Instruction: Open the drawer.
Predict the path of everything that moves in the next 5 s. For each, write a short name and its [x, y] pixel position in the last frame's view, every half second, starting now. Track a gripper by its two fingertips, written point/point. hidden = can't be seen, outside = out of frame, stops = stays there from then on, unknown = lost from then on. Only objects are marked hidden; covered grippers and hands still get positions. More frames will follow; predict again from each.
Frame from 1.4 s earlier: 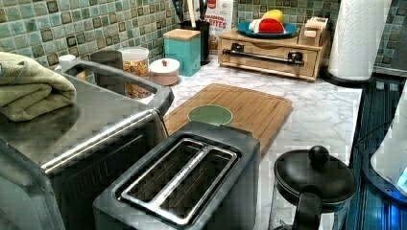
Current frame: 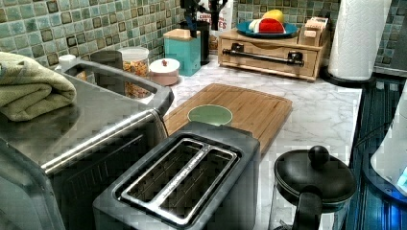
black robot gripper: [193, 36]/[215, 29] [207, 36]/[226, 28] [221, 36]/[236, 26] [234, 40]/[247, 29] [246, 47]/[257, 35] [250, 55]/[261, 42] [245, 58]/[257, 45] [242, 63]/[254, 50] [245, 72]/[257, 58] [247, 78]/[259, 64] [250, 78]/[261, 64]

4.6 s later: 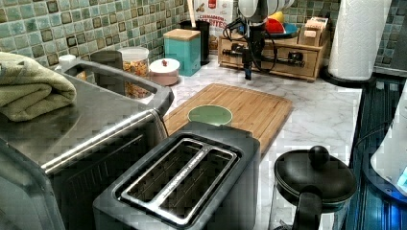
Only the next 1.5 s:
wooden drawer with black handle: [271, 53] [269, 55] [265, 58] [260, 63]
black robot gripper: [248, 79]/[259, 65] [248, 79]/[259, 64] [237, 83]/[251, 69] [229, 88]/[245, 73]

